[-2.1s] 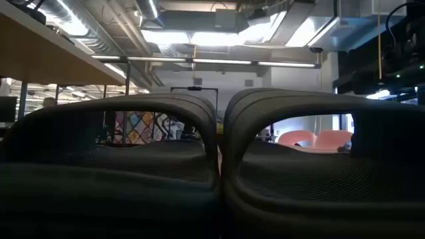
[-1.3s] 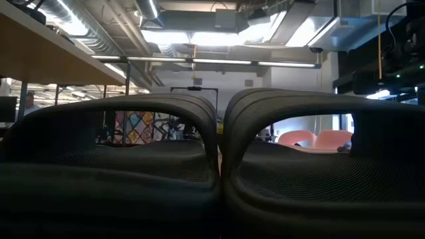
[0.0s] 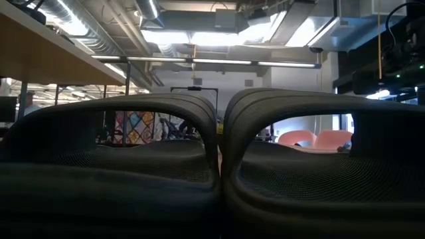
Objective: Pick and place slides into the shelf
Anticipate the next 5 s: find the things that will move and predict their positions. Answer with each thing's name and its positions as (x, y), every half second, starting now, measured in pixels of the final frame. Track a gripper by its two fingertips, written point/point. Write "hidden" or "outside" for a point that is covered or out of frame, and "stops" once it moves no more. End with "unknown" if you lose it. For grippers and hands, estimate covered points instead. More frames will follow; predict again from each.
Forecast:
left gripper: (74, 44)/(58, 44) (74, 44)/(58, 44) (74, 44)/(58, 44) (74, 44)/(58, 44) (74, 44)/(58, 44) (74, 44)/(58, 44) (74, 44)/(58, 44) (79, 43)/(62, 43) (96, 37)/(76, 38) outside outside

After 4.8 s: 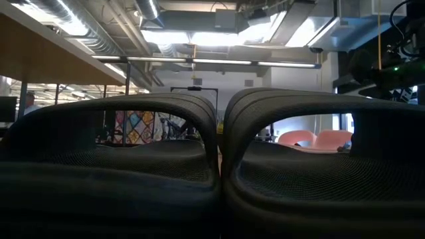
left gripper: outside outside outside outside (154, 25)/(170, 23) (155, 35)/(175, 33) (159, 60)/(181, 60) (162, 85)/(186, 87) (166, 110)/(191, 114) (169, 114)/(195, 121) (156, 122)/(181, 131)

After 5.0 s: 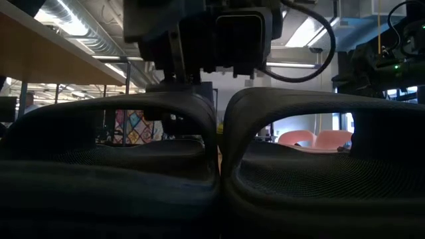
black slide sandal: (108, 166) (112, 169) (162, 112) (213, 55) (243, 9) (191, 5) (138, 1) (115, 2) (92, 2) hidden hidden
left gripper: (156, 122)/(181, 131) (166, 123)/(183, 129) outside outside outside outside outside outside outside outside outside

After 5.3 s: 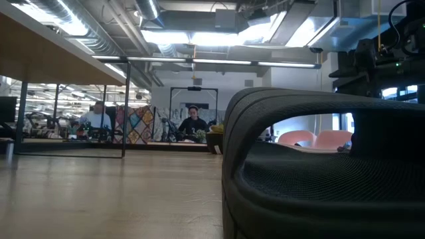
black slide sandal: hidden hidden (52, 13) (41, 25) (41, 25) (41, 25) (41, 25) (41, 25) (42, 25) (45, 26) (52, 26)

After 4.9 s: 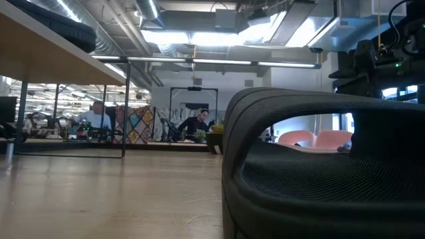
black slide sandal: (48, 26) (57, 27) (61, 27) (64, 28) (67, 29) (69, 30) (73, 29) (65, 29) stops
right gripper: (331, 76)/(329, 76) (331, 76)/(329, 76) (331, 76)/(329, 76) (331, 75)/(329, 75) (331, 74)/(329, 75) (331, 73)/(329, 74) (334, 35)/(332, 52) (343, 7)/(345, 13) outside outside outside

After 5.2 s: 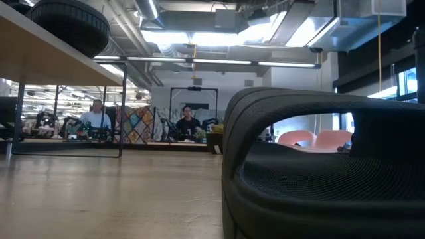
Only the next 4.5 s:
black slide sandal: (65, 29) (65, 29) (65, 29) (65, 29) (65, 29) (65, 29) (65, 29) (65, 29) (56, 21) (52, 17)
right gripper: outside outside (97, 22)/(104, 10) (88, 26)/(88, 4) (87, 29)/(86, 7) (87, 35)/(83, 15) (84, 35)/(83, 19) (81, 35)/(83, 24) (75, 18)/(79, 10) (79, 7)/(82, 1)

